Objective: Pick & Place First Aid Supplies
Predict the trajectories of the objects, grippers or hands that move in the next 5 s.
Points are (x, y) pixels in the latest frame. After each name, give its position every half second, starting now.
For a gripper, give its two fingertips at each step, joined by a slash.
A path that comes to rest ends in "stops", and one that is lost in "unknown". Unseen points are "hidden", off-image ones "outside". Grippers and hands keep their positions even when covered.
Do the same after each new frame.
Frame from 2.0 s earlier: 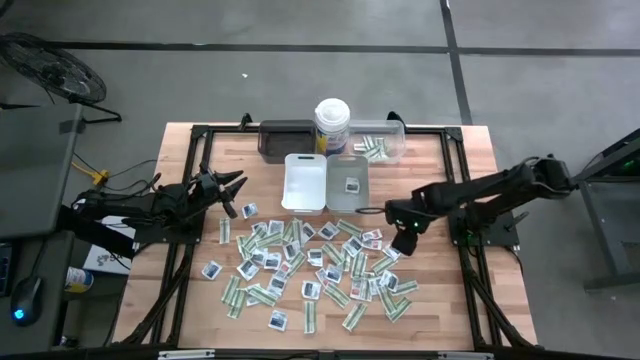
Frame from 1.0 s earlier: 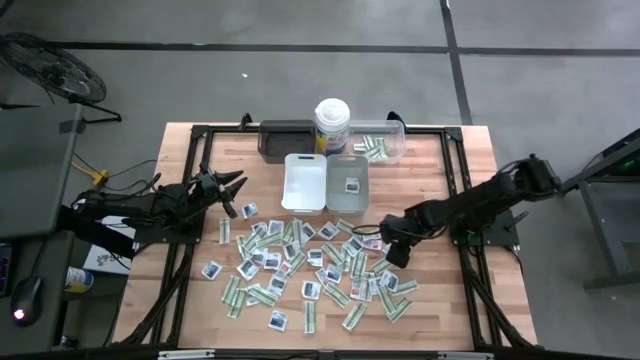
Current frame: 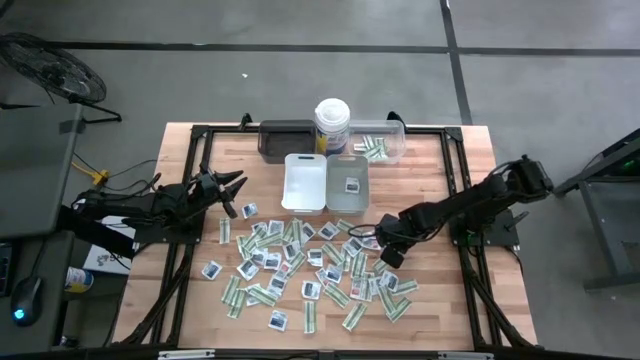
white packet with red print: (389, 250) hidden hidden hidden hidden hidden (353, 195) stops
robot's right gripper: (399, 244)/(399, 243) (396, 240)/(396, 240) (381, 211)/(381, 211) (364, 190)/(364, 190) (353, 191)/(354, 190) (355, 191)/(361, 189) (381, 215)/(388, 213) (380, 229)/(386, 225) (373, 235)/(382, 230) (373, 237)/(385, 232) (380, 238)/(388, 234)

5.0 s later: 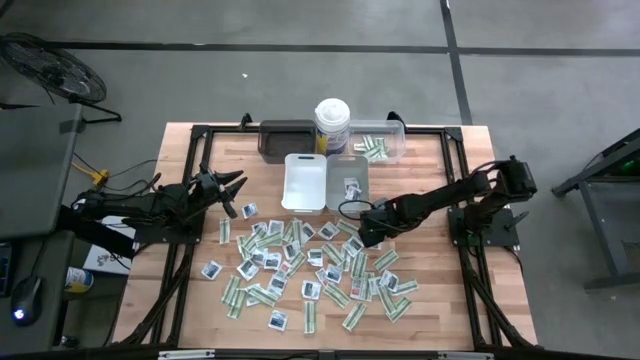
white packet with red print: hidden hidden hidden hidden hidden (353, 189) (350, 177) (344, 162) (338, 157) (336, 160) (335, 164)
robot's left gripper: (244, 173)/(247, 179) (244, 173)/(247, 179) (244, 173)/(247, 179) (244, 173)/(247, 179) (244, 173)/(247, 179) (247, 178)/(249, 183) (251, 183)/(252, 190) (273, 173)/(277, 188) (311, 163)/(316, 178) (330, 159)/(336, 173) (332, 165)/(335, 170)
robot's right gripper: (380, 238)/(388, 234) (383, 238)/(388, 235) (386, 235)/(386, 235) (383, 227)/(383, 227) (370, 212)/(370, 212) (358, 197)/(358, 197) (352, 176)/(352, 176) (346, 163)/(346, 163) (344, 157)/(344, 157) (341, 162)/(341, 162) (340, 165)/(340, 165)

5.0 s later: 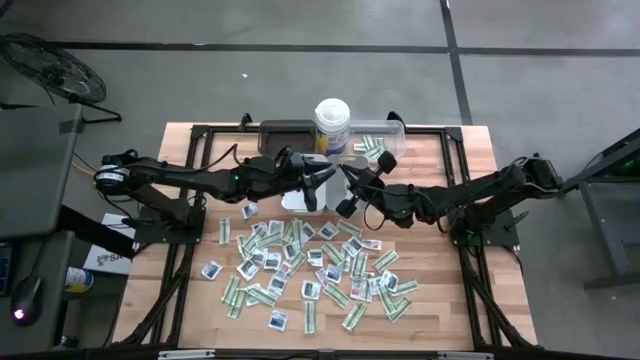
white packet with red print: (335, 164) (334, 165) (324, 156) (311, 144) (293, 136) (282, 134) (280, 138) stops
robot's left gripper: (332, 165)/(335, 170) (333, 169)/(333, 169) (330, 165)/(330, 165) (302, 143)/(302, 143) (283, 128)/(283, 128) (281, 136)/(281, 136) (278, 133)/(282, 137) (264, 136)/(267, 142) (243, 161)/(244, 168) (246, 179)/(248, 187) (248, 195)/(249, 203)
robot's right gripper: (340, 165)/(340, 165) (340, 166)/(340, 166) (346, 167)/(352, 160) (361, 169)/(370, 159) (362, 169)/(371, 160) (364, 168)/(374, 159) (364, 169)/(373, 160) (362, 171)/(372, 162) (360, 175)/(369, 166) stops

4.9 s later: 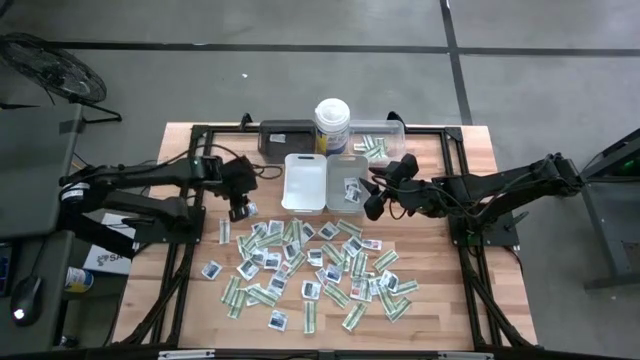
robot's left gripper: (248, 193)/(250, 201) (253, 200)/(254, 208) (262, 206)/(262, 214) (255, 204)/(256, 215) (255, 208)/(257, 218) (254, 214)/(255, 219) (255, 217)/(255, 217) (274, 209)/(274, 209) (296, 196)/(296, 196) (307, 188)/(307, 188) (308, 180)/(308, 180)
robot's right gripper: (360, 179)/(368, 170) (360, 179)/(368, 170) (360, 179)/(369, 170) (359, 182)/(367, 172) (358, 186)/(366, 176) stops

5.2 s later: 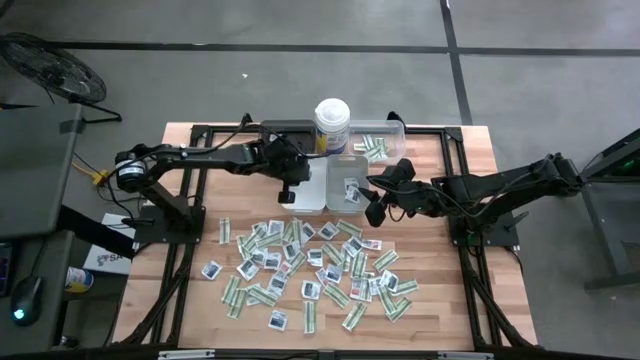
robot's left gripper: (308, 178)/(308, 179) (308, 175)/(307, 181) (297, 179)/(296, 184) (263, 194)/(261, 200) (239, 210)/(239, 217) (235, 228)/(237, 235) (230, 251)/(230, 258) (210, 254)/(216, 265) (205, 255)/(212, 264) (207, 259)/(214, 268) (210, 262)/(213, 265)
robot's right gripper: (359, 189)/(366, 179) (359, 189)/(366, 179) (362, 192)/(369, 184) (361, 200)/(368, 191) (361, 206)/(366, 195) (361, 210)/(366, 199) stops

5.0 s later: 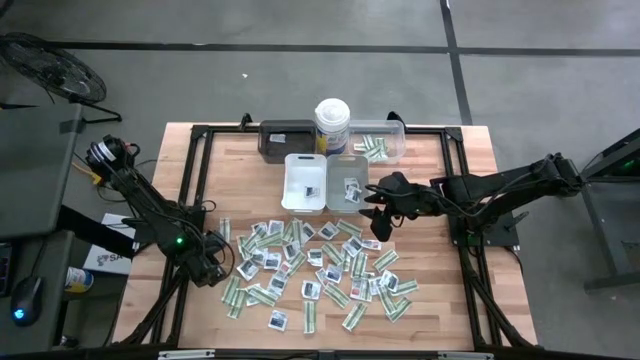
white packet with blue print: hidden hidden hidden (252, 260) (280, 226) (287, 193) (296, 182) (300, 186) (303, 193) stops
robot's left gripper: (210, 262)/(213, 265) (213, 263)/(213, 263) (231, 258)/(231, 258) (251, 245)/(251, 245) (278, 212)/(278, 212) (287, 182)/(287, 182) (300, 175)/(300, 175) (302, 181)/(302, 181) (303, 190)/(303, 190) (304, 187)/(303, 193) (309, 182)/(308, 188)
robot's right gripper: (359, 212)/(364, 201) (359, 216)/(364, 205) (360, 220)/(364, 209) (360, 219)/(364, 208) (360, 217)/(364, 207) (359, 210)/(365, 201) (359, 200)/(366, 192) (360, 198)/(367, 190) (360, 196)/(368, 189) (360, 202)/(367, 194) (372, 219)/(379, 211)

